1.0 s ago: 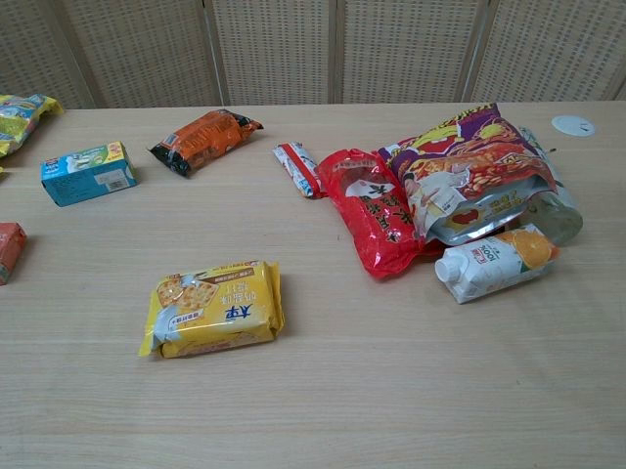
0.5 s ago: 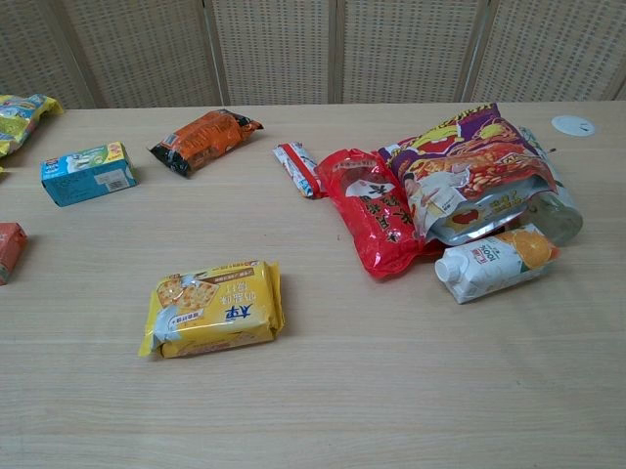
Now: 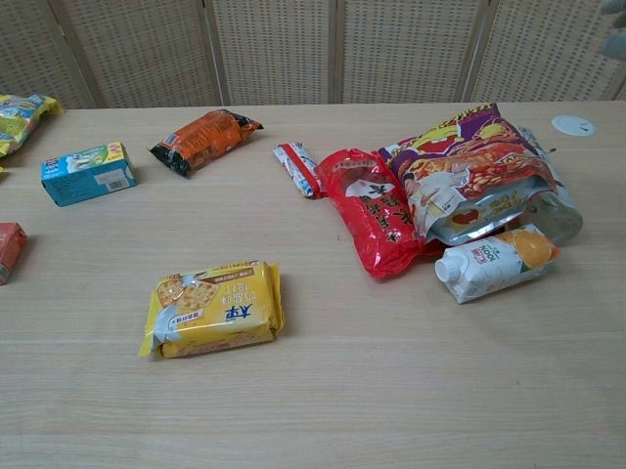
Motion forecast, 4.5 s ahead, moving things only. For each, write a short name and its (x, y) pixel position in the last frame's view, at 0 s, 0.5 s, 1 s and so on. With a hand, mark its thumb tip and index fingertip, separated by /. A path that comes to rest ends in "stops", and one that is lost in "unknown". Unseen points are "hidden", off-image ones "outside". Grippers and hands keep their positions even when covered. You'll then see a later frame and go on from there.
purple snack bag: (456, 154) (456, 154) (456, 154) (451, 156) (447, 156) (450, 155) (448, 134) (404, 79) (343, 26) (315, 4)
red and silver cereal pouch: (476, 193) (476, 193) (476, 193) (477, 193) (478, 193) (489, 190) (504, 165) (482, 103) (433, 39) (407, 10)
white orange juice carton: (497, 263) (497, 263) (497, 263) (497, 263) (497, 263) (507, 270) (515, 276) stops
clear bottle with dark cap: (541, 188) (541, 188) (541, 188) (543, 188) (543, 189) (558, 191) (567, 191) (560, 191) stops
right robot hand: (603, 47)/(601, 8) (562, 95)/(586, 77) (510, 137)/(540, 119) (483, 155)/(517, 133) (471, 171)/(507, 135) (486, 176)/(498, 129) (486, 135)/(483, 94) (452, 56)/(452, 34) (423, 1)/(423, 0) outside

